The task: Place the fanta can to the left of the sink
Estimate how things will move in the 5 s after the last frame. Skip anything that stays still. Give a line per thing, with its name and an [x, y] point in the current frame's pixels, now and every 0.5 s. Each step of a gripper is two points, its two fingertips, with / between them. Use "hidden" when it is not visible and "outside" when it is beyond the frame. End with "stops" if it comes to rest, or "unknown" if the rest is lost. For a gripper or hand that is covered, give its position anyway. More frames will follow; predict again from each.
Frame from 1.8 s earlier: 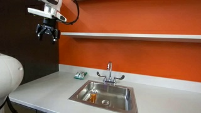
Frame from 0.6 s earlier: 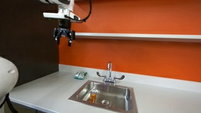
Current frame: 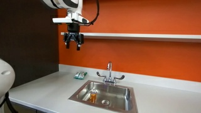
gripper: [79, 50]/[68, 49] [84, 59]/[74, 57] [87, 67]/[78, 65] [91, 76]/[82, 73] [92, 82]/[83, 79] [93, 86]/[85, 84] [95, 89]/[86, 86] [96, 90]/[87, 87] [96, 90]/[88, 87] [95, 92]/[87, 89] [95, 94]/[87, 91]

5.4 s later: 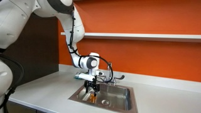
orange Fanta can: [93, 97] [93, 97] [93, 97] [93, 97] [93, 97] [93, 97] [93, 97] [92, 95] [93, 89] [90, 83] [84, 80]
gripper: [95, 96]/[87, 93] [96, 98]/[88, 94] [96, 98]/[88, 94] [97, 98]/[89, 95] [98, 98]/[90, 95] [97, 99]/[91, 97] [96, 99]/[91, 97] [96, 97]/[91, 95] [96, 90]/[91, 88] [95, 83]/[89, 82] [87, 80]/[82, 79]

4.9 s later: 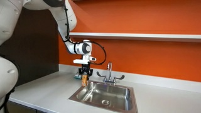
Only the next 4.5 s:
orange Fanta can: [84, 80] [79, 80] [74, 81] [70, 81] stops
gripper: [88, 80]/[83, 79] [79, 79]/[74, 78] [75, 80]/[69, 79] [74, 81]/[68, 81] [75, 81]/[67, 81] [76, 79]/[67, 78] [77, 75]/[68, 74] [78, 73]/[69, 73] [80, 73]/[71, 72] [83, 74]/[74, 73]

